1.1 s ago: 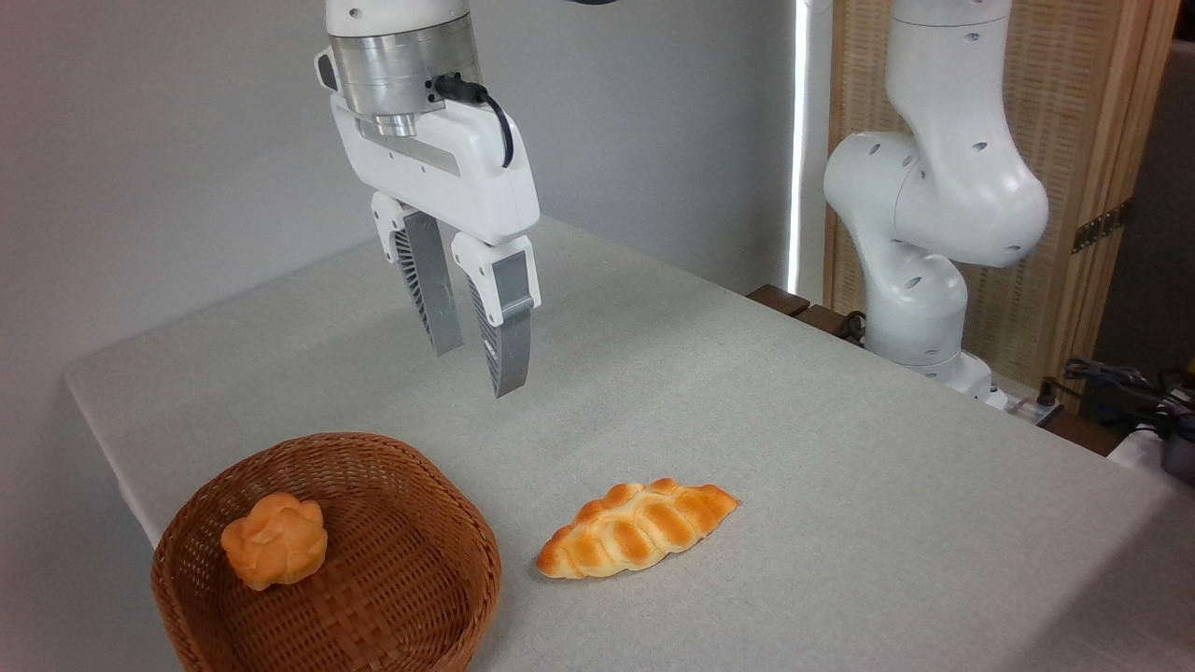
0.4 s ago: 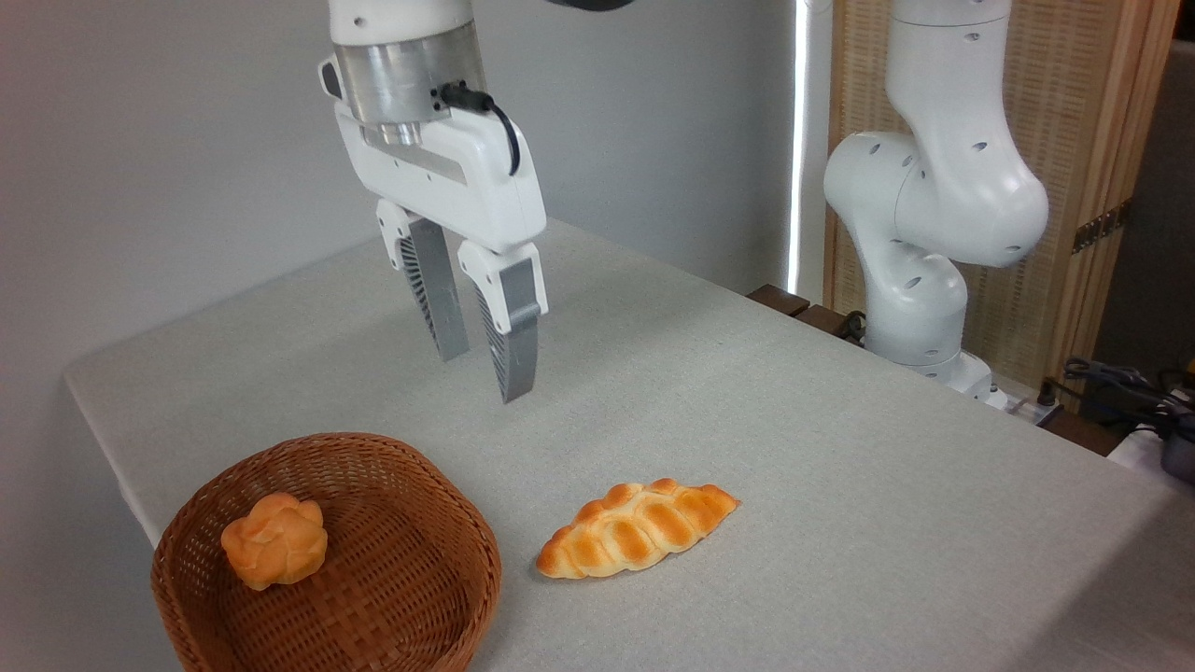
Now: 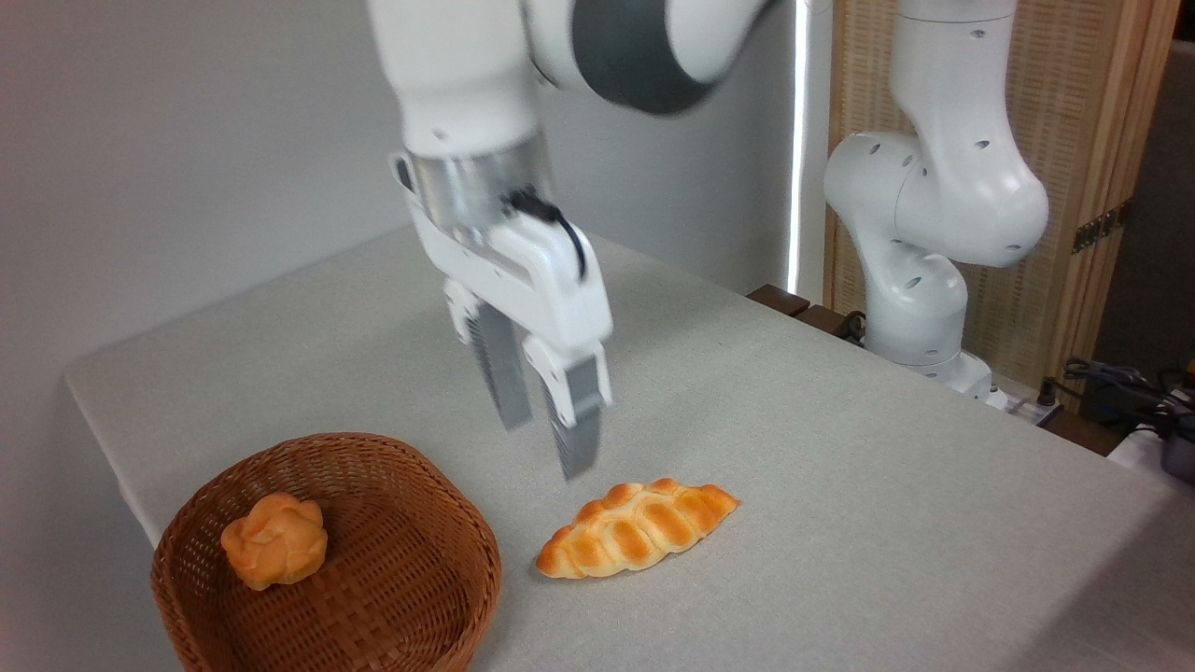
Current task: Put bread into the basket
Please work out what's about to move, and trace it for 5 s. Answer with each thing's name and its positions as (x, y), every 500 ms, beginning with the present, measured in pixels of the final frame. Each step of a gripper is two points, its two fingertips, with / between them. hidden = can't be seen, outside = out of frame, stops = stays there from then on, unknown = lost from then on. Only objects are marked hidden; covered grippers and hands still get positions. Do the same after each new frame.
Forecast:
long braided bread loaf: (637, 528) (637, 528) (635, 527) (636, 526) (642, 524) (599, 482) (482, 453) (385, 555) (341, 605) (339, 613) (344, 618)
white robot gripper with grey fingers: (517, 424)/(579, 472) (567, 463)/(622, 520) (598, 494)/(650, 559) (606, 510)/(650, 562) (614, 511)/(649, 549) (572, 472)/(602, 500) (455, 438)/(490, 470) (354, 534)/(397, 573) (307, 577)/(359, 623) (293, 570)/(357, 620) (276, 522)/(348, 577)

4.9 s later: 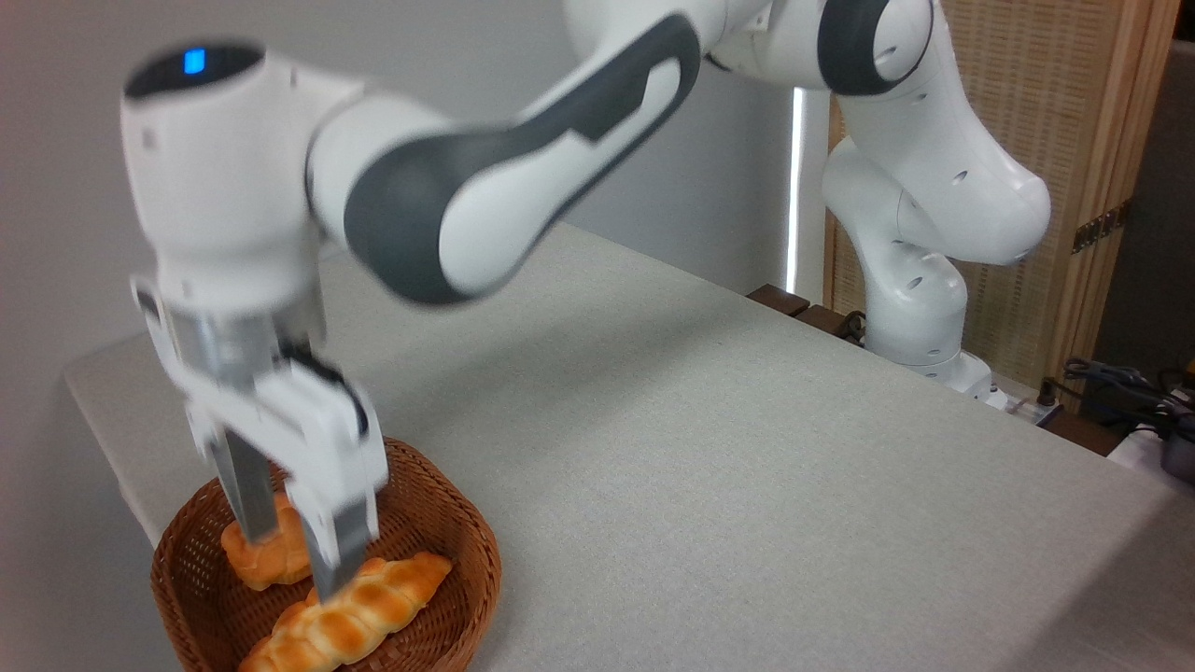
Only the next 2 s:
white robot gripper with grey fingers: (261, 538)/(336, 594) (332, 459)/(397, 510) (402, 380)/(458, 426) (447, 334)/(499, 377) (452, 338)/(506, 381)

